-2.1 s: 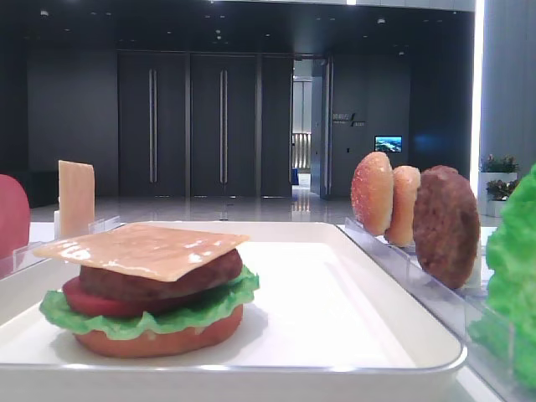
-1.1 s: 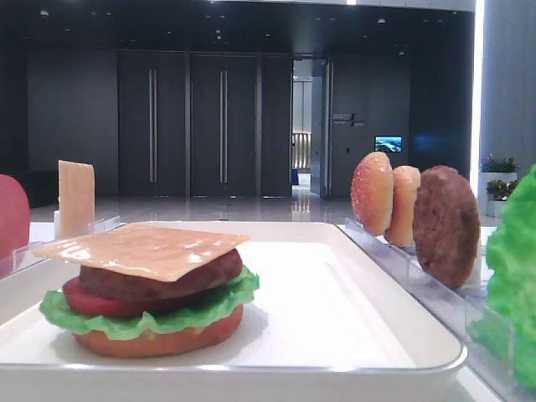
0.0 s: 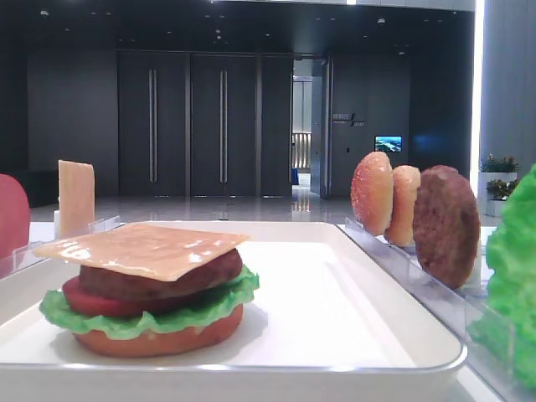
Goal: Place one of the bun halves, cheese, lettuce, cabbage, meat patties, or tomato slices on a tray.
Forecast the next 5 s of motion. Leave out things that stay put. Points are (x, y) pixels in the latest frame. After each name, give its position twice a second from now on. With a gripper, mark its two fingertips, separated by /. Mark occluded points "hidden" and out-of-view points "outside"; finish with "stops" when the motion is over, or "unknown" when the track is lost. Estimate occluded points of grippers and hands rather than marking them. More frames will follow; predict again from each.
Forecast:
robot's right gripper: outside outside outside outside outside (388, 15)/(440, 31) (335, 57)/(384, 72) (342, 108)/(391, 118) (332, 117)/(378, 126) (332, 146)/(378, 154) (333, 147)/(379, 155)

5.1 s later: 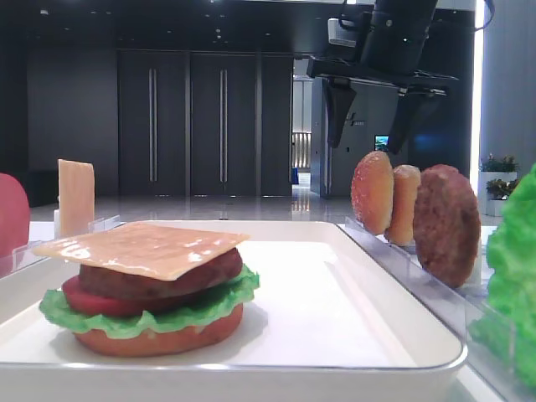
sesame top bun half: (372, 193) (372, 193) (370, 192) (365, 188) (351, 173) (324, 145) (282, 116) (216, 83) (150, 51) (111, 57) (110, 126)
robot's right gripper: (333, 147)/(379, 155) (327, 167)/(373, 176) (333, 171)/(365, 178) (341, 174)/(359, 178) (323, 155)/(341, 161) (302, 100)/(320, 110) (250, 50)/(270, 63) outside outside outside (81, 30)/(100, 68)

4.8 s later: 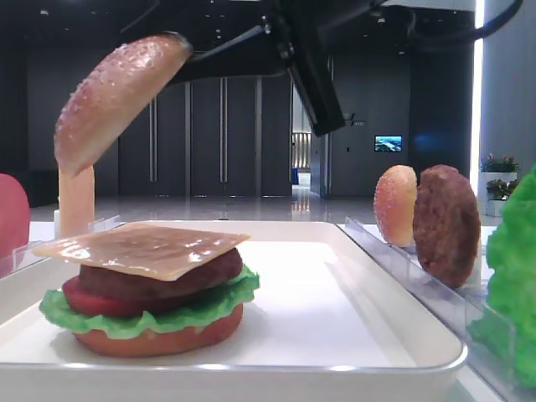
sesame top bun half: (117, 100) (99, 164) (126, 164) (131, 167) (125, 174) (119, 181) (119, 186) (127, 186) (137, 196) (149, 215) (153, 220)
robot's right gripper: outside/(111, 31) (77, 62)/(95, 99) (112, 70)/(129, 104) (113, 72)/(130, 105) (114, 73)/(130, 106) (104, 92)/(119, 126) (106, 95)/(121, 129) (114, 101)/(129, 133) (135, 115)/(160, 163) (132, 111)/(176, 188) (136, 119)/(182, 195)

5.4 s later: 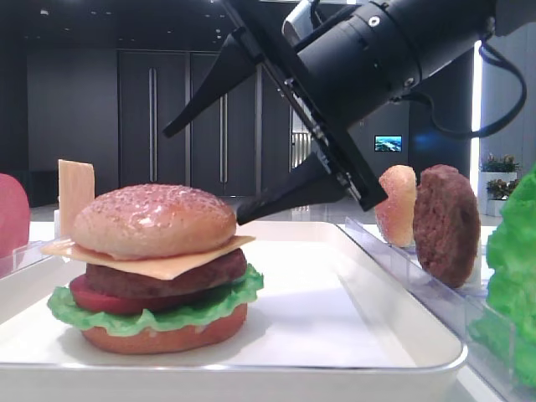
robot's right gripper: (149, 112)/(200, 183) (173, 65)/(229, 132) (229, 20)/(295, 80) (324, 10)/(398, 50) (477, 52)/outside outside outside outside stops

